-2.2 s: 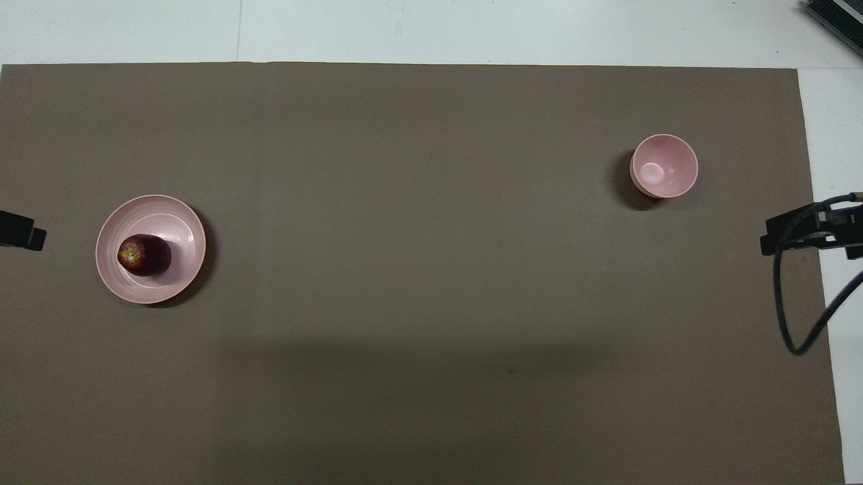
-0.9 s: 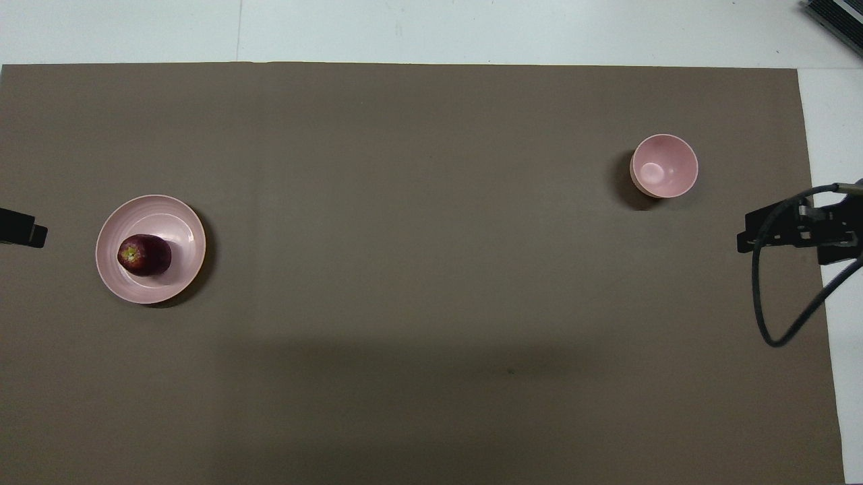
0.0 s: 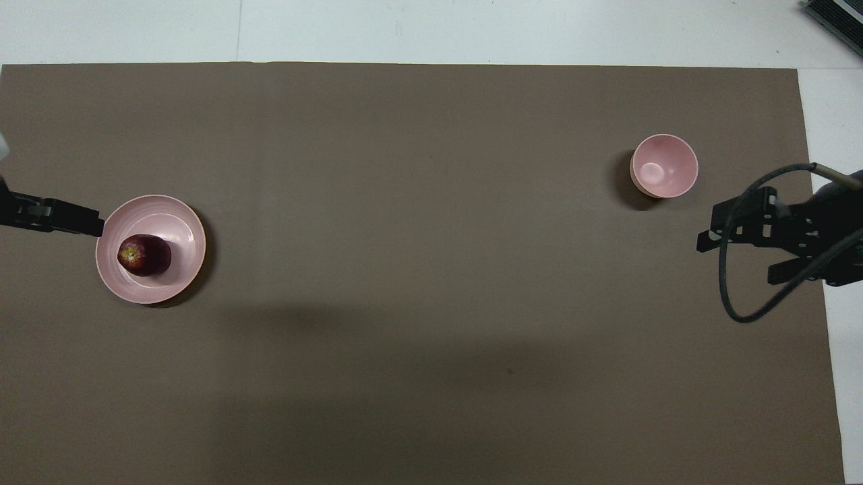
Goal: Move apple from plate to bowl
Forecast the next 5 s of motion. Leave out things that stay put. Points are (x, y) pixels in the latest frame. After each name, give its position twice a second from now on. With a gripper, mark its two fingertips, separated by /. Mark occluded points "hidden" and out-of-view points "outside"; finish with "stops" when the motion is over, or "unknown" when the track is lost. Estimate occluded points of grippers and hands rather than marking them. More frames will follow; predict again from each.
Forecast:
dark red apple: (144, 255) (144, 255) (144, 255) (144, 255) (148, 245) (174, 234) (259, 234) (348, 241) (399, 252) (423, 262) (429, 264)
robot's left gripper: (95, 226)/(23, 219) (116, 240)/(54, 230) (143, 255)/(90, 248) (163, 253)/(114, 247) (160, 248)/(121, 242) (186, 226)/(148, 222) (282, 229)/(247, 228) (371, 230)/(338, 232) (418, 244)/(383, 247) (443, 256)/(407, 259) (447, 254)/(411, 258)
robot's right gripper: (765, 275)/(701, 245) (716, 293)/(661, 249) (635, 287)/(596, 229) (540, 263)/(519, 199) (464, 267)/(448, 200) (453, 281)/(438, 212) (440, 281)/(432, 212) (439, 285)/(433, 222) (442, 296)/(432, 235) (443, 294)/(434, 233) (438, 288)/(431, 238)

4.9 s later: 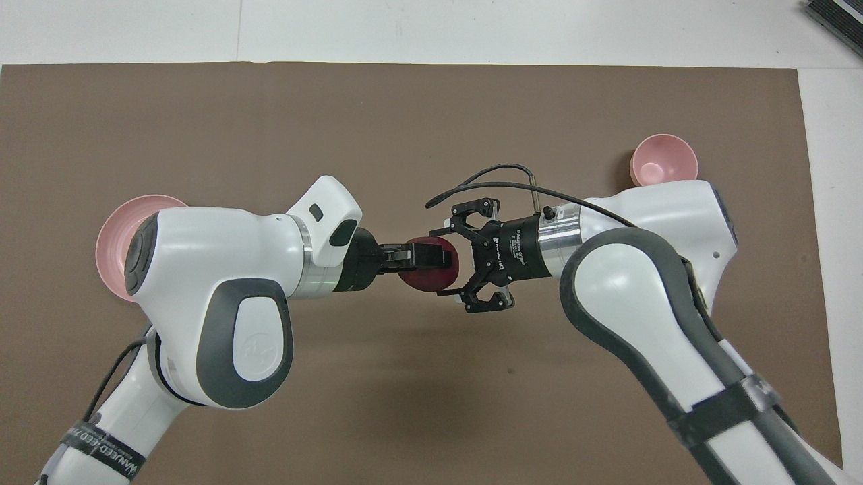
dark red apple: (429, 264) (429, 264) (428, 264) (428, 263) (444, 259) (506, 238) (589, 214) (640, 194) (666, 179) (664, 176) (662, 173)
robot's left gripper: (447, 255)/(411, 259) (447, 254)/(412, 258) (448, 254)/(412, 258) (452, 249)/(406, 255) (410, 224)/(363, 231) (313, 226)/(261, 222) (215, 202)/(150, 192) (107, 204)/(26, 193) (57, 215)/outside (33, 214)/outside (35, 214)/outside
robot's right gripper: (439, 291)/(432, 236) (439, 288)/(432, 238) (439, 288)/(432, 238) (436, 287)/(430, 236) (454, 285)/(441, 238) (523, 248)/(501, 211) (602, 215)/(572, 190) (673, 181)/(633, 172) (694, 167)/(653, 165) (683, 169)/(641, 168) (701, 159)/(650, 159)

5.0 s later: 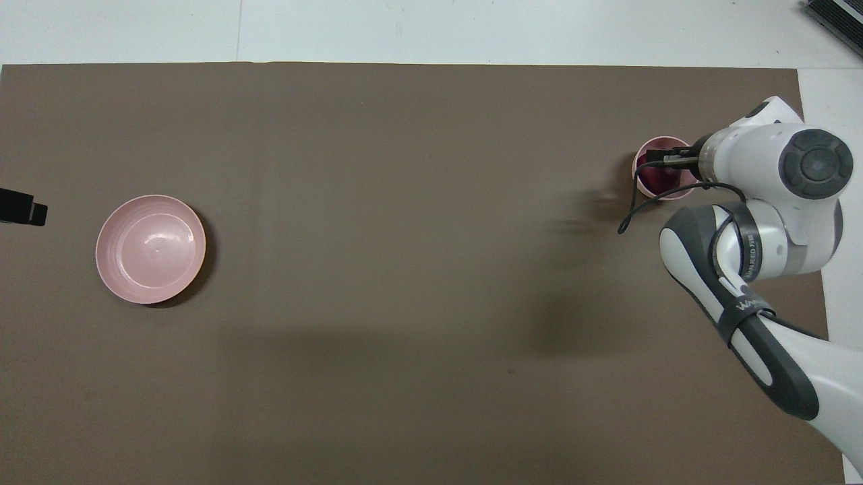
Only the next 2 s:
robot's right gripper: (703, 159)/(651, 159) (740, 189)/(679, 185) (803, 243)/(731, 236) (837, 257)/(759, 248) (834, 255)/(757, 246)

